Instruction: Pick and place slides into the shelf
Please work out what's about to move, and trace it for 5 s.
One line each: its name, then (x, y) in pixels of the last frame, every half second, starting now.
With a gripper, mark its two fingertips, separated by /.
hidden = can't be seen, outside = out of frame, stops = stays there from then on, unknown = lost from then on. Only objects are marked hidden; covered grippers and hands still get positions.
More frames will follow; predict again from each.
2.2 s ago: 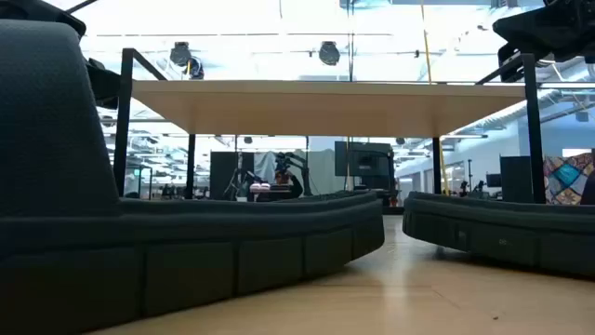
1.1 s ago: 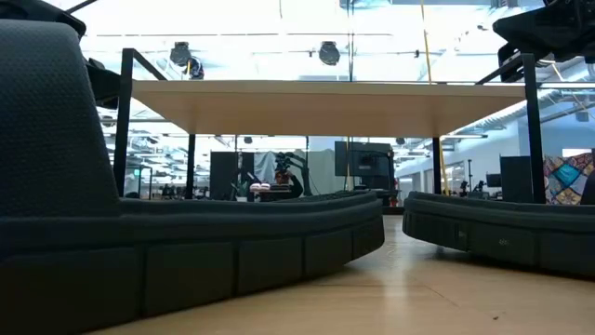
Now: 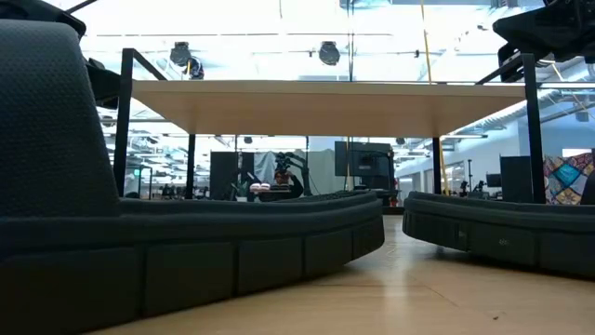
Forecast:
robot's left gripper: (138, 86)/(137, 86) (138, 86)/(137, 86) (138, 86)/(137, 86) (140, 87)/(140, 87) (141, 75)/(141, 75) (141, 36)/(141, 36) (150, 65)/(150, 65) (150, 66)/(150, 66) (152, 68)/(152, 68) (152, 72)/(152, 72) (151, 73)/(151, 73)
robot's right gripper: (501, 31)/(501, 31) (500, 31)/(500, 31) (500, 29)/(500, 29) (501, 2)/(501, 2) (491, 20)/(491, 20) (480, 13)/(480, 13) (484, 4)/(478, 6) outside outside outside outside

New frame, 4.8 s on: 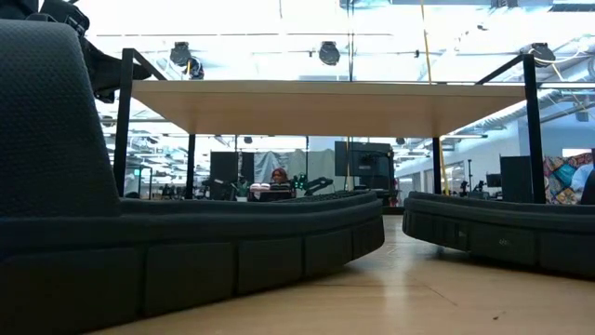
black slide sandal: (550, 229) (550, 229) (550, 229) (550, 229) (550, 229) (550, 229) (550, 229) (550, 229) (551, 227) (553, 224) (550, 207)
robot's left gripper: (151, 73)/(151, 73) (151, 73)/(151, 73) (151, 81)/(151, 81) (152, 84)/(152, 84) (151, 94)/(151, 94) (151, 94)/(151, 94) (151, 100)/(151, 100) stops

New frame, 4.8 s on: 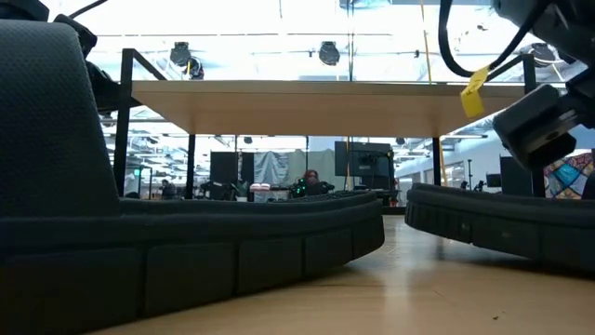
black slide sandal: (553, 224) (545, 181) (531, 105) (517, 35) (510, 8) (502, 9) (477, 6) (452, 4) (475, 9) (522, 24) (540, 76)

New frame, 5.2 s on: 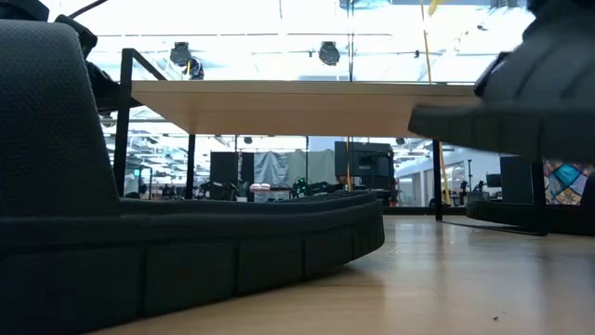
black slide sandal: (544, 104) (524, 168) (504, 202) (497, 206) (499, 213) stops
robot's right gripper: outside (535, 175)/(534, 176) (471, 195)/(470, 196) (486, 171)/(451, 188) (498, 170)/(450, 183) (483, 89)/(428, 97) outside outside outside/(568, 85) outside/(519, 124) (575, 245)/(492, 163)

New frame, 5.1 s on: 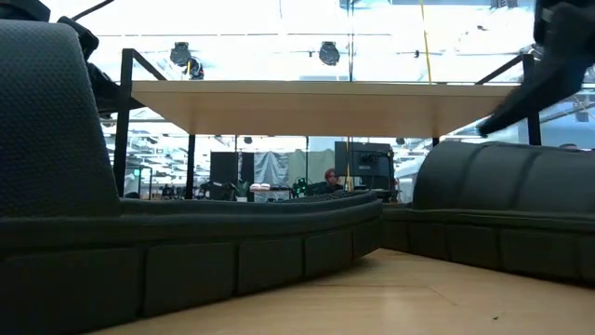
black slide sandal: (502, 211) (487, 196) (476, 110) (495, 144) (480, 167) (483, 189) (486, 205) stops
robot's right gripper: (526, 225)/(469, 151) (479, 216)/(469, 205) (454, 107)/(454, 106) (471, 144)/(470, 143) (445, 164)/(445, 164) (458, 202)/(456, 198) (475, 231)/(458, 202) (499, 243)/(467, 201) (505, 212)/(465, 175) (532, 146)/(470, 124) outside

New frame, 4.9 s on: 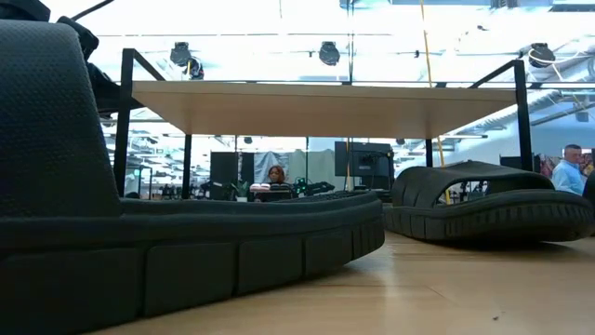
robot's left gripper: (152, 104)/(152, 104) (152, 104)/(152, 104) (153, 90)/(153, 90) (154, 66)/(154, 66) (132, 19)/(132, 19) outside outside outside outside outside outside
robot's right gripper: outside outside outside (490, 1)/(490, 1) (490, 4)/(490, 4) (490, 4)/(490, 4) (490, 7)/(490, 7) outside outside stops

